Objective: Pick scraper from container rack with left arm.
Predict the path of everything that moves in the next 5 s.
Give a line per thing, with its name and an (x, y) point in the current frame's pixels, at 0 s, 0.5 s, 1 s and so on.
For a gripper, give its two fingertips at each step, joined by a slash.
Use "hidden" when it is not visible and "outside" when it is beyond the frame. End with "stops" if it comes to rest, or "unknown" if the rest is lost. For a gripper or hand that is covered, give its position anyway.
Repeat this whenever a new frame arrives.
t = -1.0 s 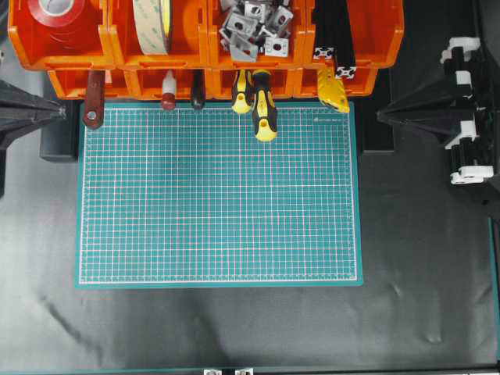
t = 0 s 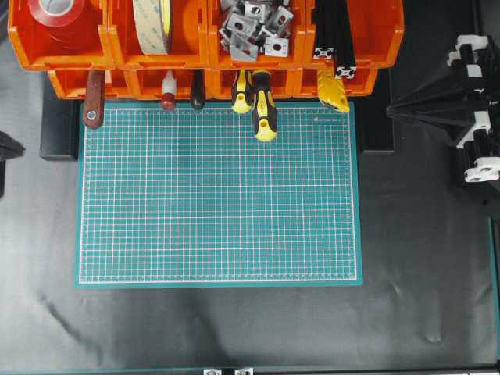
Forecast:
scraper with brown wooden handle: (95, 80) (95, 80) (95, 80) (95, 80) (95, 80) (95, 80) (94, 80) (89, 80) (93, 87) (141, 123) (188, 160)
robot's left gripper: (25, 144)/(23, 151) (44, 119)/(44, 125) (56, 143)/(58, 147) (79, 160)/(80, 167) (93, 119)/(103, 172) (96, 92)/(103, 144) (100, 91)/(105, 134) (95, 97)/(99, 123) (74, 109)/(78, 127) (47, 157)/(51, 176) (152, 250)/(148, 264)
robot's right gripper: (407, 96)/(406, 87) (406, 97)/(405, 88) (407, 97)/(406, 88) (411, 94)/(410, 85) (416, 93)/(415, 85) (419, 93)/(418, 84) (423, 91)/(422, 82) (425, 90)/(423, 82) (430, 89)/(429, 80) (438, 87)/(437, 78) (439, 87)/(437, 78)

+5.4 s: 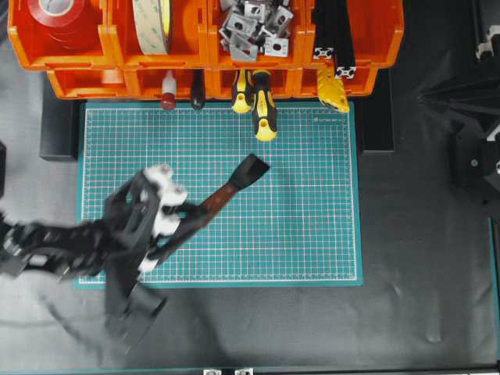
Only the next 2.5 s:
scraper with brown wooden handle: (227, 191) (236, 168) (239, 171) (240, 176) (236, 185) (221, 185)
robot's left gripper: (210, 211)/(203, 224) (226, 182)/(219, 195) (229, 188)/(222, 200) (234, 176)/(219, 210) (219, 181)/(210, 236) (184, 176)/(193, 231)

